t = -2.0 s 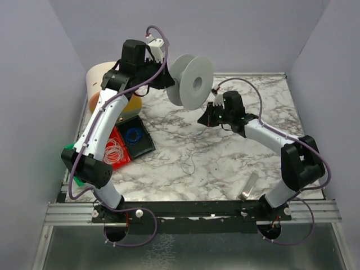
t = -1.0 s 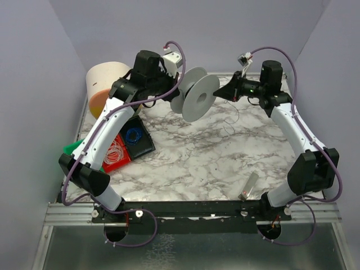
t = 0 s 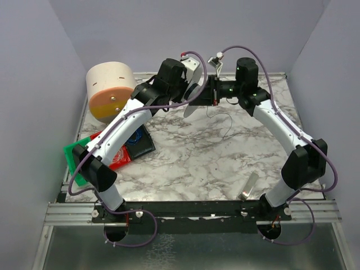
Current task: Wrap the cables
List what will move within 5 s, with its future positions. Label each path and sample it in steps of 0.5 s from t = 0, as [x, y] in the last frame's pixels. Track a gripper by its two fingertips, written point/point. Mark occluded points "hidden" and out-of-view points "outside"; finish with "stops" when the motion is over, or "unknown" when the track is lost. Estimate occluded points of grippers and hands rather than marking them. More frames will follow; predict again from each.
grey plastic spool: [193, 94] [190, 93] [190, 88] [193, 93] [195, 97] [192, 98] [193, 98] [193, 99] [191, 98] [187, 92] [183, 86]
thin blue cable: [216, 115] [206, 111] [196, 114] [197, 101] [198, 93] [198, 94] [198, 95] [196, 101] [195, 105] [187, 98] [182, 93]
robot's left gripper: [178, 91]/[178, 91] [172, 90]/[172, 90] [174, 88]/[174, 88] [176, 90]/[176, 90] [181, 94]/[181, 94] [176, 96]/[176, 96] [178, 94]/[178, 94] [182, 95]/[182, 95] [178, 95]/[178, 95] [173, 90]/[173, 90] [168, 86]/[168, 86]
robot's right gripper: [190, 105]/[190, 105] [181, 130]/[181, 130] [190, 130]/[190, 130] [211, 111]/[211, 111] [216, 96]/[216, 96] [220, 96]/[220, 96] [218, 99]/[218, 99] [196, 119]/[196, 119] [196, 129]/[196, 129] [186, 138]/[186, 138] [193, 135]/[193, 135]

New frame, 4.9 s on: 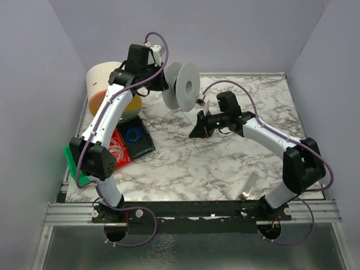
grey plastic spool: [181, 87] [189, 92] [192, 105] [193, 106] [194, 107] [193, 107] [191, 104] [189, 102] [189, 103] [203, 114] [210, 124]
thin blue cable: [179, 93] [191, 96] [193, 104] [192, 104] [193, 106] [195, 106] [195, 103] [191, 101] [184, 101] hidden hidden
robot's left gripper: [168, 87]/[168, 87] [171, 88]/[171, 88] [178, 102]/[178, 102] [178, 103]/[178, 103] [180, 104]/[180, 104] [182, 105]/[182, 105] [181, 104]/[181, 104] [179, 101]/[179, 101] [174, 103]/[174, 103] [190, 113]/[190, 113] [195, 122]/[195, 122]
robot's right gripper: [190, 136]/[190, 136] [208, 123]/[208, 123] [218, 101]/[218, 101] [221, 94]/[221, 94] [217, 96]/[217, 96] [206, 97]/[206, 97] [198, 103]/[198, 103] [185, 117]/[185, 117] [193, 115]/[196, 110] [210, 116]/[213, 109] [217, 116]/[219, 111]

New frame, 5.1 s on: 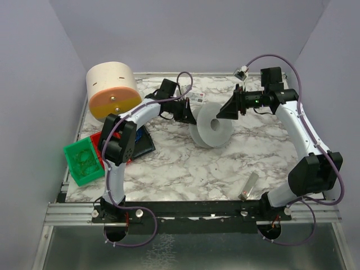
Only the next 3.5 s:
robot's left gripper: [196, 123]/[196, 123] [192, 125]/[193, 124] [187, 127]/[190, 126] [182, 128]/[187, 127] [170, 125]/[181, 125] [155, 108]/[171, 111] [127, 100]/[148, 109] [110, 117]/[133, 124]
robot's right gripper: [217, 116]/[219, 111] [218, 117]/[220, 112] [218, 118]/[220, 113] [218, 117]/[221, 112] [218, 118]/[221, 111] [224, 121]/[234, 110] [243, 119]/[263, 109] [251, 128]/[273, 119]

